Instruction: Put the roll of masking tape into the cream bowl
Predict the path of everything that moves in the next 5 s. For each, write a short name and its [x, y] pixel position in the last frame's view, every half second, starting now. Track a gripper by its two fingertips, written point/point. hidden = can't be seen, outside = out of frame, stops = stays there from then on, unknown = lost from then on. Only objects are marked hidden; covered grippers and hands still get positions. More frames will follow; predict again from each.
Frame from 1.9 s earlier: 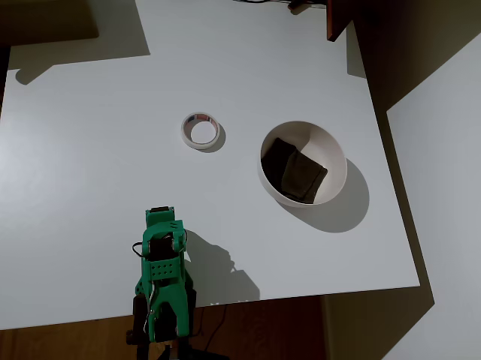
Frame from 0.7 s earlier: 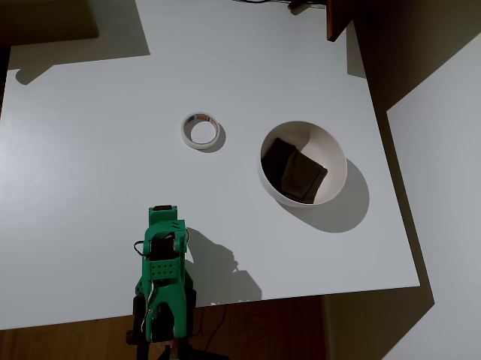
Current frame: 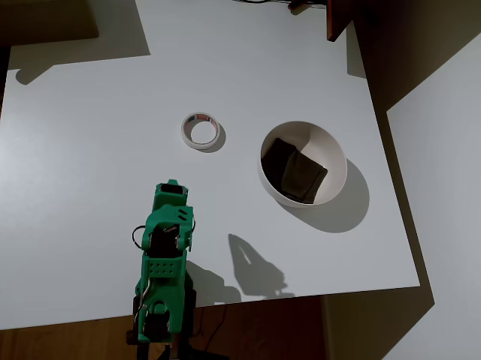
roll of masking tape: [201, 131] [201, 131] [201, 131] [201, 131] [201, 131] [201, 131] [201, 131] [201, 131] [201, 134] [199, 138] [184, 122]
gripper: [174, 183]/[174, 183] [197, 155]/[197, 154] [212, 143]/[212, 142] [208, 154]/[214, 141] [200, 148]/[205, 134] [189, 151]/[194, 136] [200, 157]/[205, 141] [197, 157]/[202, 142] [195, 160]/[199, 147] [194, 157]/[195, 154] [182, 142]/[183, 139]

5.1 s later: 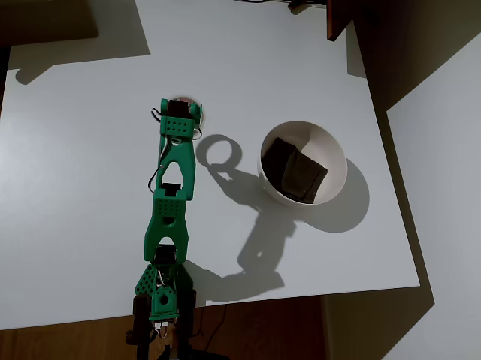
roll of masking tape: [181, 119] [183, 89] [252, 116] [313, 129] [318, 143] [309, 157] [300, 171] stops
gripper: [179, 136]/[180, 132] [179, 116]/[181, 112] [244, 137]/[247, 135] [311, 147]/[314, 145] [298, 164]/[300, 162] [297, 180]/[299, 178] [300, 177]/[305, 173] [286, 147]/[286, 147] [193, 126]/[193, 126] [157, 168]/[157, 168] [157, 186]/[157, 186]

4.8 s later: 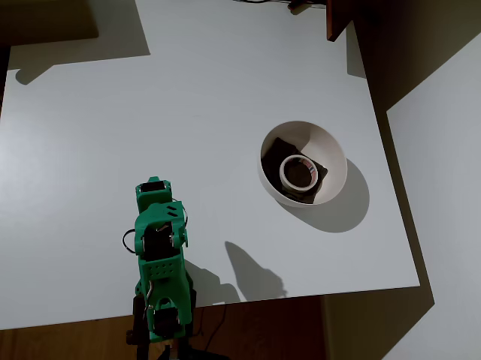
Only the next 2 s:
gripper: [156, 179]/[156, 179] [159, 196]/[159, 196] [160, 205]/[160, 205] [161, 214]/[161, 214] [162, 214]/[162, 214]

